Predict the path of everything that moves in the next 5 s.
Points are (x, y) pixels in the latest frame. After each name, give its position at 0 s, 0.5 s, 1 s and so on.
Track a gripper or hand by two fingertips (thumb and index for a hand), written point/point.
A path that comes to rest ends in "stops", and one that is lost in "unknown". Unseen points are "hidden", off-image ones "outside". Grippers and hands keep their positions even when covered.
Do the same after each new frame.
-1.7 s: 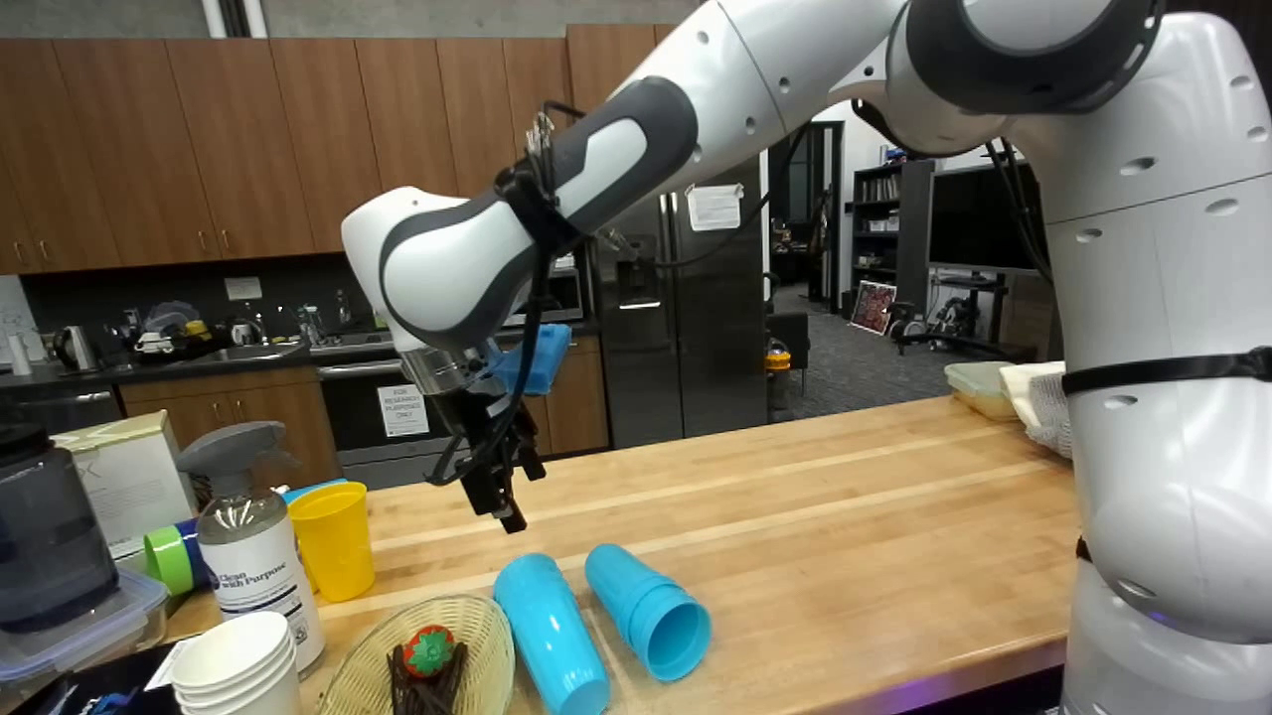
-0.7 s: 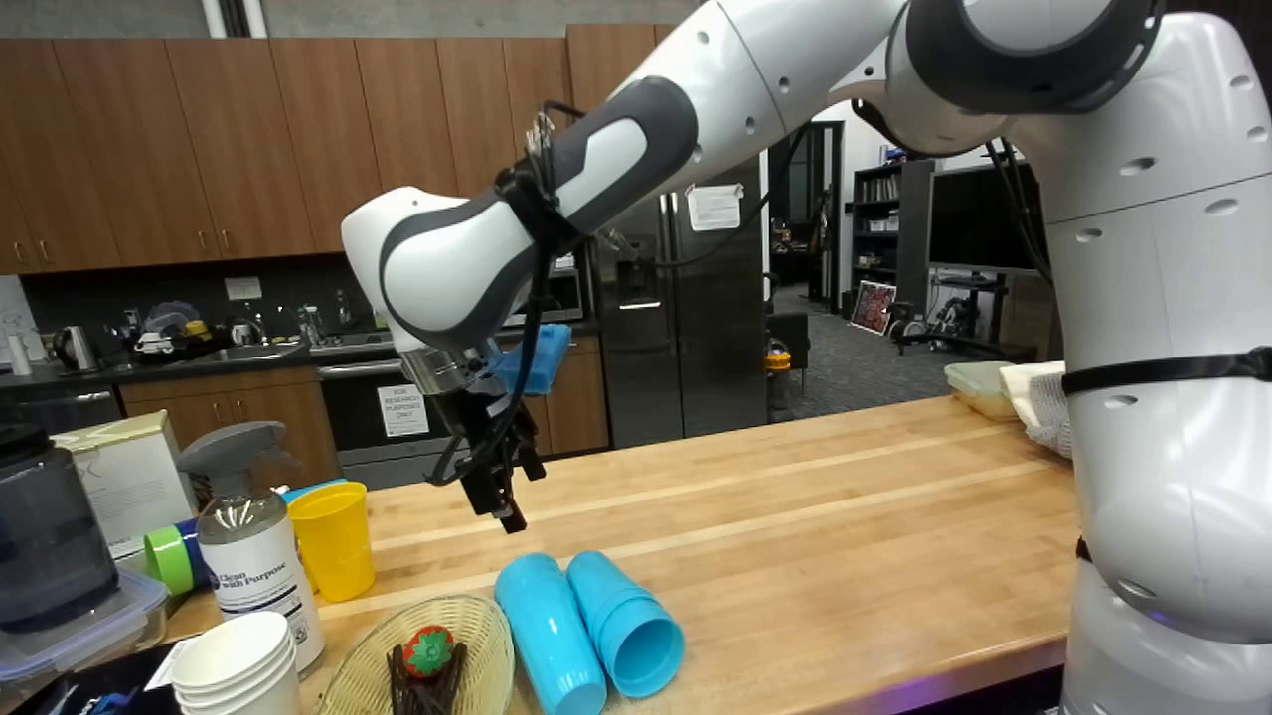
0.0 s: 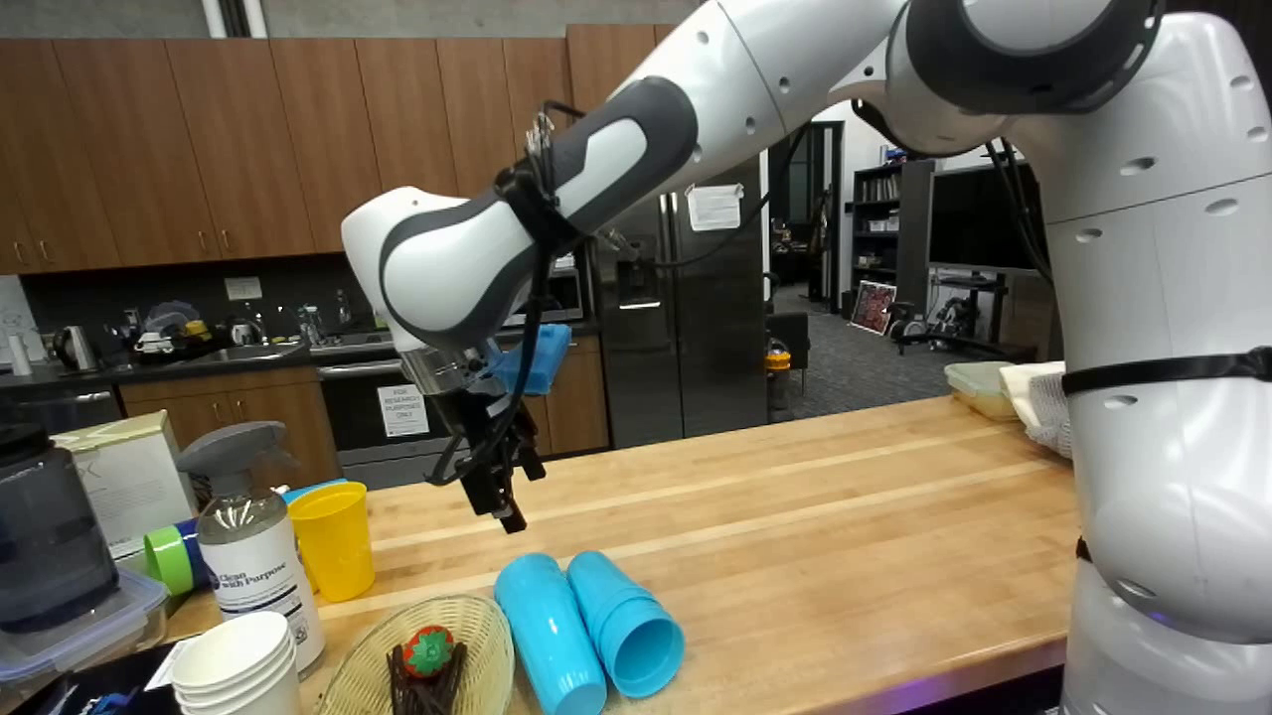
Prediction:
stack of blue plastic cups: (624, 624) (624, 624) (624, 624) (624, 624) (655, 606) (686, 589) (695, 583) stops
gripper: (539, 480)/(521, 528) (539, 481)/(521, 528) (533, 487)/(514, 535) (527, 528)/(514, 574) (524, 555)/(515, 593) (528, 564)/(523, 588) (525, 552)/(516, 590) (511, 547)/(498, 593) (508, 549)/(494, 595) (484, 559)/(468, 606) (474, 587)/(457, 635)

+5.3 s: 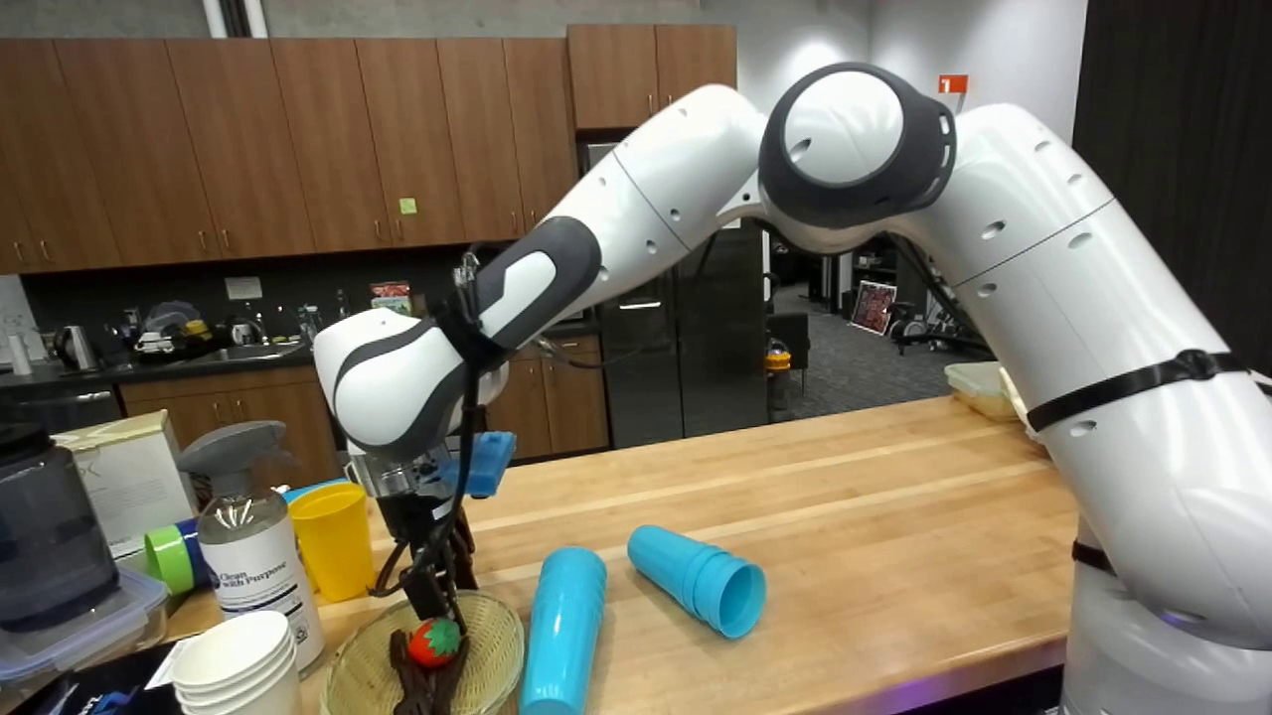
stack of blue plastic cups: (562, 634) (572, 634) (572, 634) (579, 634) (584, 634) (586, 634) (611, 634) (645, 636) (678, 639) (706, 643) (747, 649)
stack of blue plastic cups: (698, 582) (696, 582) (696, 582) (698, 582) (698, 582) (697, 582) (703, 577) (712, 568) (725, 561) (746, 556) (769, 548)
wicker basket: (421, 675) (435, 667) (437, 659) (452, 642) (461, 616) (473, 605) (509, 580) (556, 551) (598, 544) (624, 557) (642, 562)
red toy strawberry: (433, 641) (439, 633) (441, 624) (454, 600) (461, 568) (474, 560) (509, 542) (557, 529) (613, 562) (647, 584) (662, 584)
dark plastic cutlery: (425, 691) (438, 685) (441, 677) (454, 655) (463, 628) (475, 617) (510, 591) (555, 561) (592, 552) (618, 563) (636, 566)
gripper: (473, 600)/(460, 634) (466, 603)/(461, 615) (467, 592)/(464, 600) (476, 567)/(473, 572) (481, 537)/(479, 539) (497, 531)/(495, 533) (522, 515)/(520, 517) (573, 484)/(571, 485) (611, 483)/(610, 484) (654, 514)/(653, 515) (672, 522)/(671, 522)

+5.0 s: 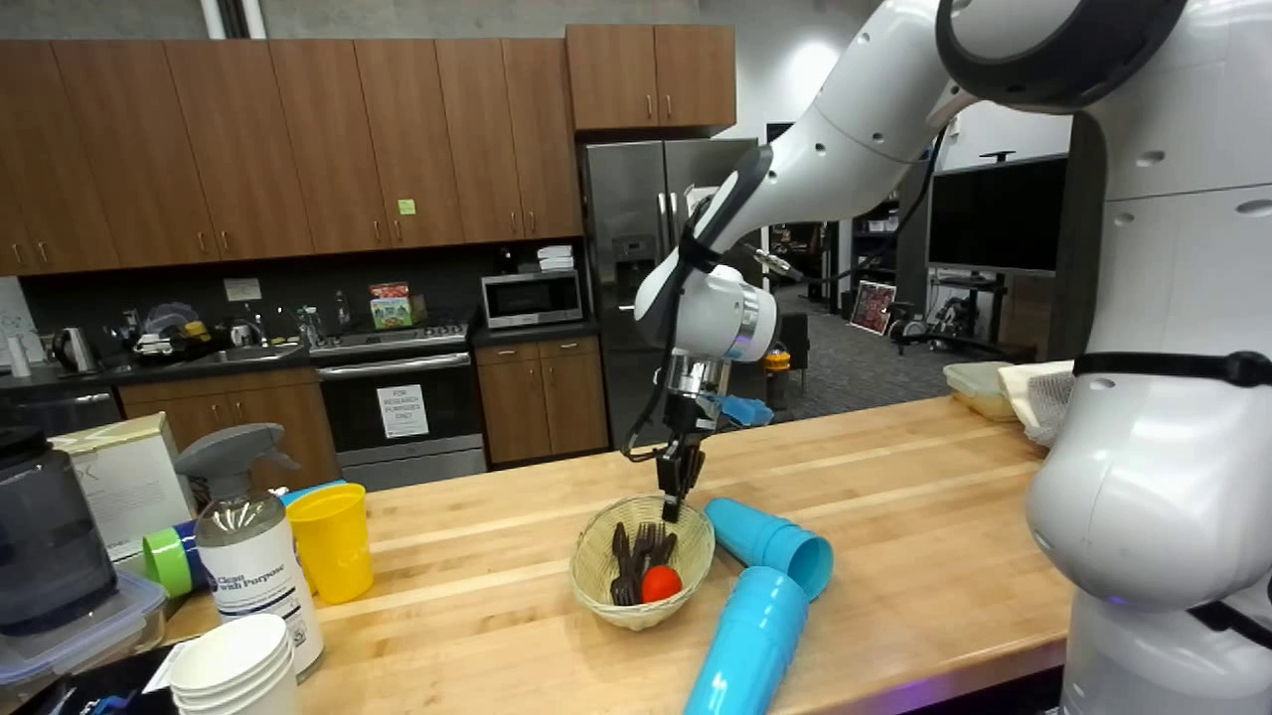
stack of blue plastic cups: (747, 649) (857, 697) hidden hidden hidden hidden hidden hidden hidden hidden hidden
gripper: (672, 522)/(671, 522) (684, 525)/(677, 529) (685, 526)/(677, 529) (678, 524)/(662, 533) (681, 522)/(664, 531) (681, 522)/(664, 531) (675, 515)/(654, 524) (699, 444)/(667, 447) (776, 440)/(744, 457) (792, 431)/(759, 450) (792, 431)/(759, 450)

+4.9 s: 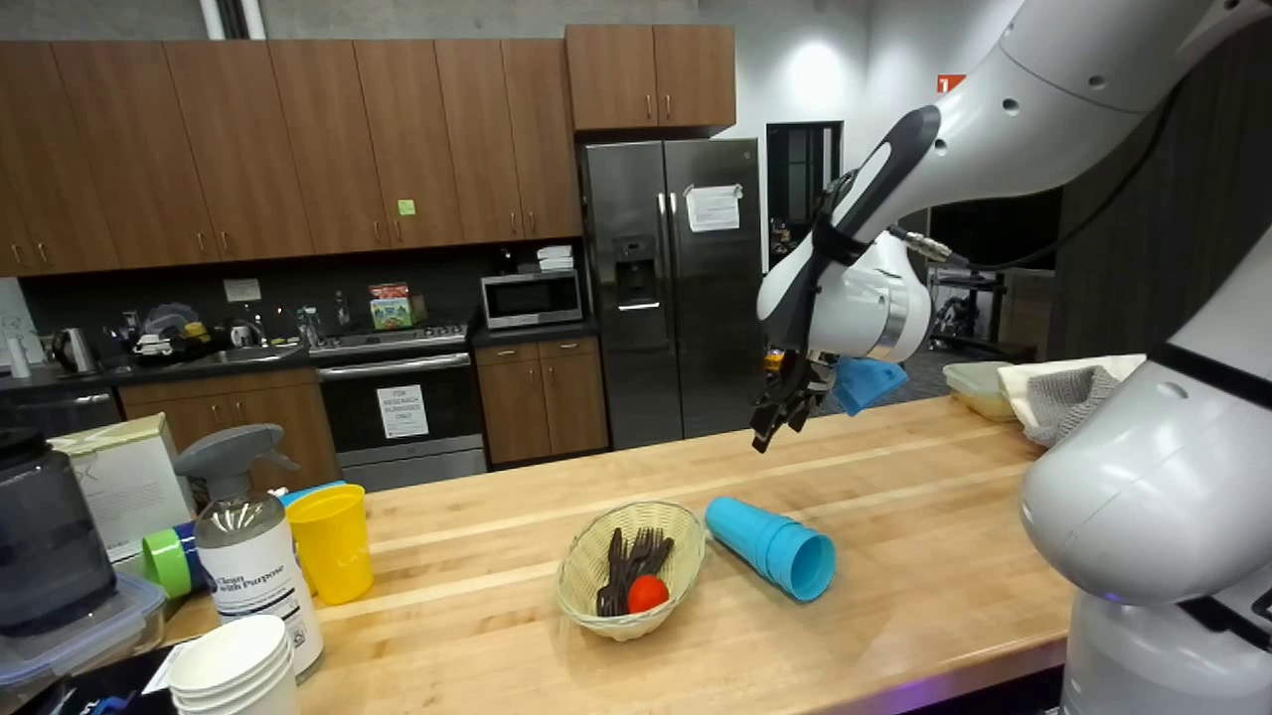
stack of blue plastic cups: (771, 548) (771, 548) (771, 548) (770, 547) (754, 537) (729, 522) stops
human hand: outside outside outside (721, 650)/(748, 642) (749, 533)/(778, 536) (713, 473)/(735, 467) outside outside outside outside outside

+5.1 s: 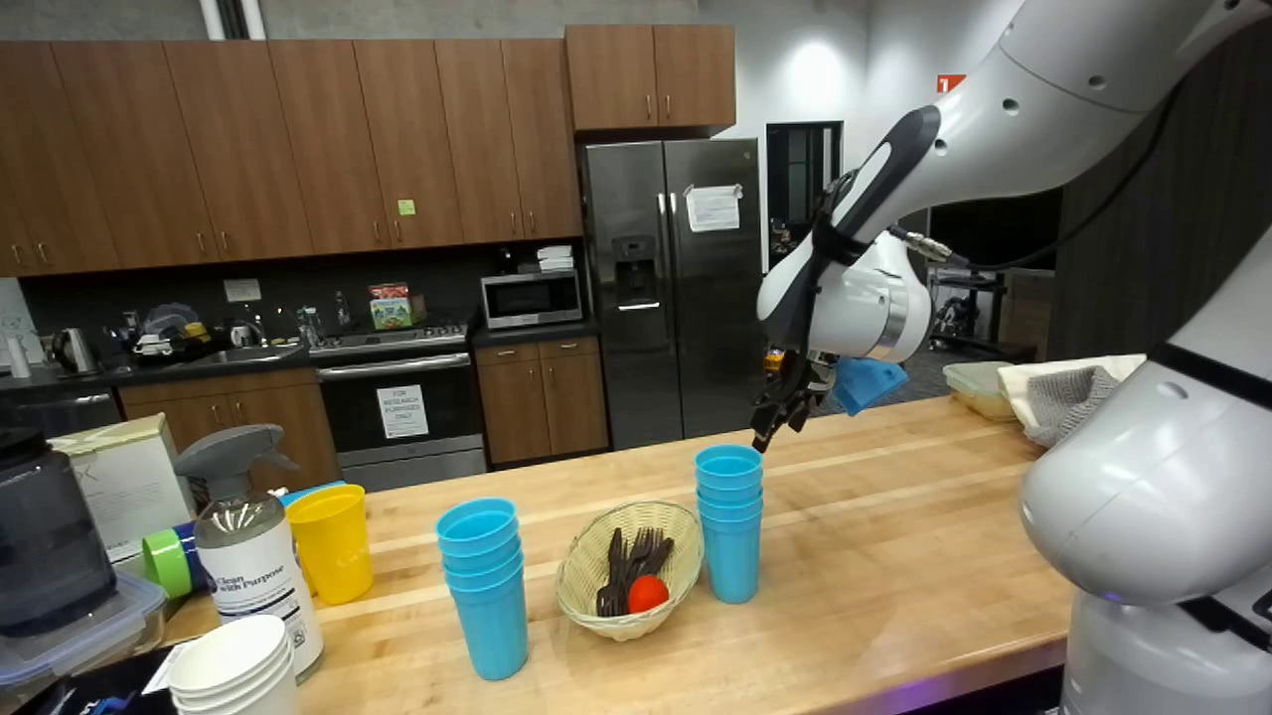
gripper: (792, 431)/(759, 450) (792, 431)/(759, 450) (792, 431)/(759, 450) (792, 431)/(759, 450) (789, 426)/(756, 445) (784, 385)/(757, 405) (803, 309)/(786, 333) (745, 253)/(733, 280) (686, 269)/(677, 303) (659, 279)/(652, 314) (678, 335)/(674, 371)

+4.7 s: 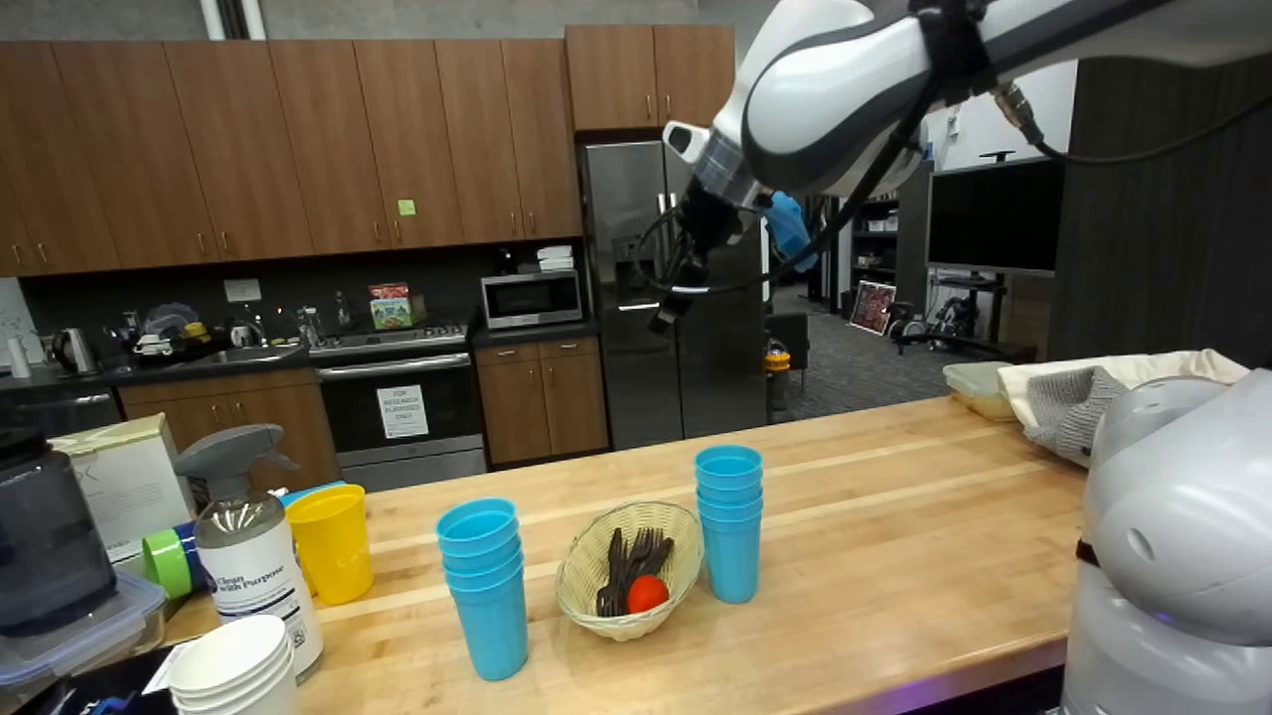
gripper: (661, 298)/(655, 334) (696, 347)/(692, 382) (739, 322)/(733, 351) (715, 330)/(710, 357) (712, 347)/(705, 377) (712, 347)/(705, 377) (718, 340)/(713, 368) (729, 330)/(730, 353) (707, 358)/(716, 379) (674, 359)/(682, 381) (620, 365)/(626, 387)

